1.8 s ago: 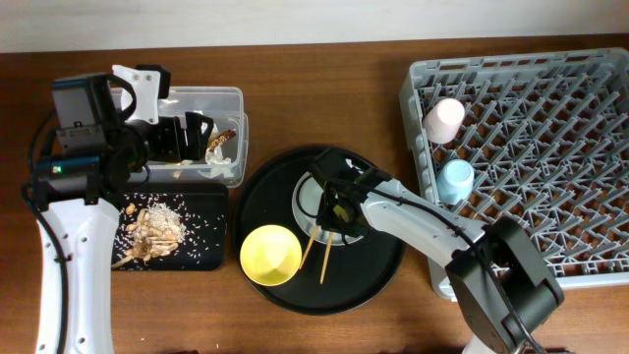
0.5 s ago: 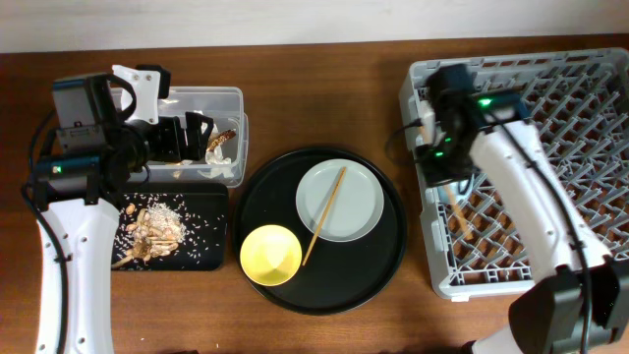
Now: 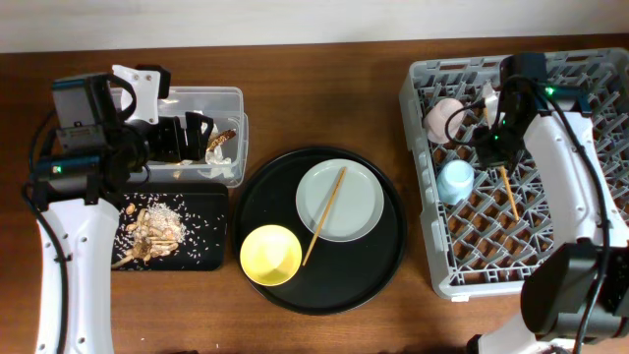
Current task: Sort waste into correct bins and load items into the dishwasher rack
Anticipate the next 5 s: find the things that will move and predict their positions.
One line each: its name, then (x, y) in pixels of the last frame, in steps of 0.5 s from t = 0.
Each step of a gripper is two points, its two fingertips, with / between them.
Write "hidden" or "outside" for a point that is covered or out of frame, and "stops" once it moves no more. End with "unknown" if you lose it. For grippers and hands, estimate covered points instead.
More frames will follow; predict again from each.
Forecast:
wooden chopstick: (500, 163) (493, 180) stops
wooden chopstick: (324, 216) (324, 216) (324, 216) (324, 216) (324, 216) (324, 216) (326, 216) (373, 194) (463, 158) (501, 151) (484, 162)
robot's right gripper: (495, 156)/(496, 156) (475, 160)/(504, 156) (443, 167)/(478, 170) (329, 165)/(349, 168) (306, 201)/(312, 201) (314, 214)/(331, 219) (324, 224)/(327, 225) (355, 186)/(356, 186) (484, 164)/(485, 164) (501, 153)/(503, 152) (474, 160)/(492, 161)

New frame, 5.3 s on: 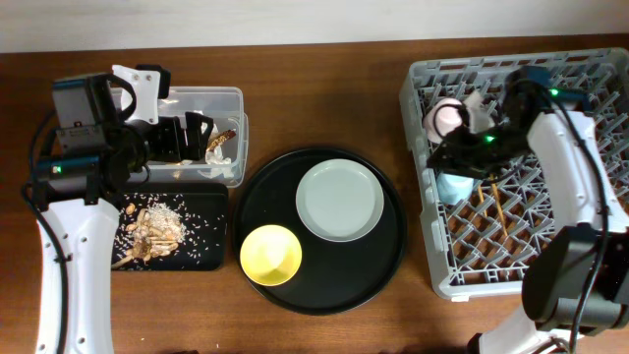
grey plate: (339, 200) (339, 200) (339, 200) (339, 200) (337, 201) (336, 207) (336, 210) (338, 210) (338, 207) (335, 201) (403, 109)
robot's right gripper: (426, 164)/(440, 169) (356, 179)/(395, 178) (378, 194)/(379, 194) (372, 189)/(385, 188) (377, 196)/(382, 195) (379, 206)/(380, 205) (367, 192)/(385, 190) (373, 194)/(382, 193) (369, 195)/(384, 193) (375, 192)/(375, 192) (459, 87)/(460, 87)

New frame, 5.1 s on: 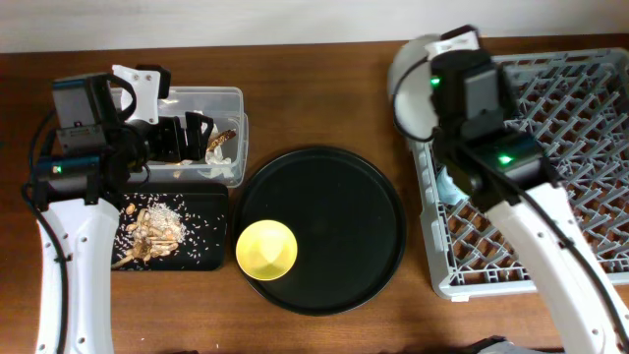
grey plate: (421, 87) hidden hidden hidden (497, 126) stops
yellow bowl: (266, 250) (266, 250) (266, 250) (266, 250) (266, 250) (266, 250) (266, 250) (267, 250) (297, 247) (313, 242) (313, 244)
robot's right gripper: (494, 74)/(494, 74) (601, 83)/(601, 83) (541, 90)/(541, 90) (517, 90)/(538, 78) (462, 101)/(503, 94) (291, 254)/(314, 229) (236, 286)/(253, 256) (250, 285)/(257, 272) (283, 273)/(285, 270) (301, 268)/(309, 258) (291, 282)/(314, 250)

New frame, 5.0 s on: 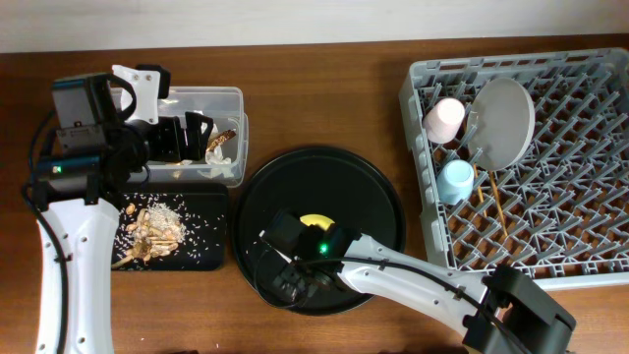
yellow bowl: (313, 244) (313, 243) (313, 243) (313, 243) (314, 243) (314, 243) (324, 245) (408, 217) (448, 201) (467, 198) (485, 197)
robot's right gripper: (291, 282)/(314, 250) (294, 270)/(302, 259) (298, 269)/(302, 264) (296, 271)/(302, 264) (300, 274)/(305, 267) (299, 270)/(301, 268) (308, 271)/(308, 271) (391, 225)/(391, 225) (447, 198)/(447, 198) (479, 178)/(479, 178) (494, 180)/(494, 180)

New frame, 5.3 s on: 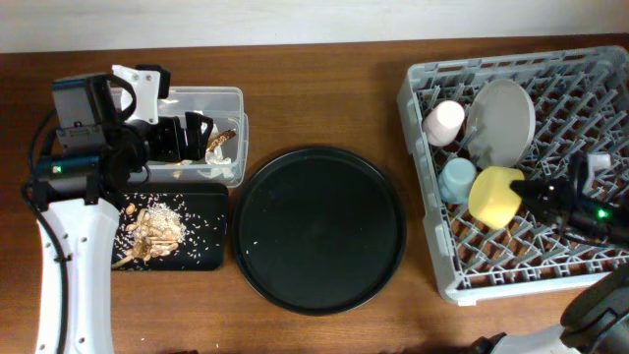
yellow bowl: (495, 197) (503, 213) (508, 219) (508, 219) (508, 219) (507, 219) (502, 217) (496, 216) stops
robot's right gripper: (515, 187)/(514, 189) (542, 182)/(541, 205) (498, 159)/(521, 168) (437, 179)/(451, 176) (428, 182)/(440, 180) (431, 190)/(437, 189) (428, 182)/(429, 182) (425, 179)/(425, 179) (409, 179)/(428, 180) (400, 161)/(402, 161) (371, 192)/(371, 192)

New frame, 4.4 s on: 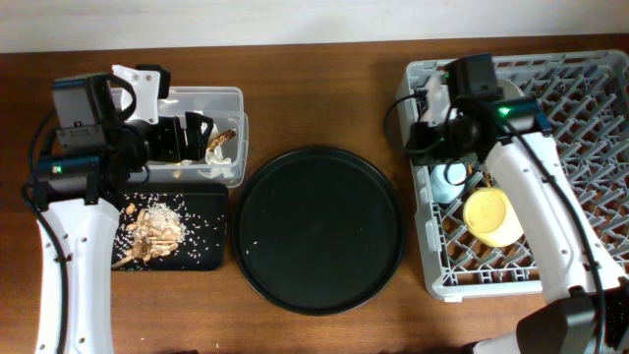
robot's right gripper: (406, 153)/(420, 152) (371, 191)/(371, 191) (372, 190)/(372, 190) (376, 183)/(376, 183) (389, 177)/(389, 177) (341, 164)/(359, 156) (326, 161)/(366, 141) (353, 121)/(406, 96) (505, 200)/(579, 193) (466, 202)/(526, 196) (437, 217)/(486, 213)

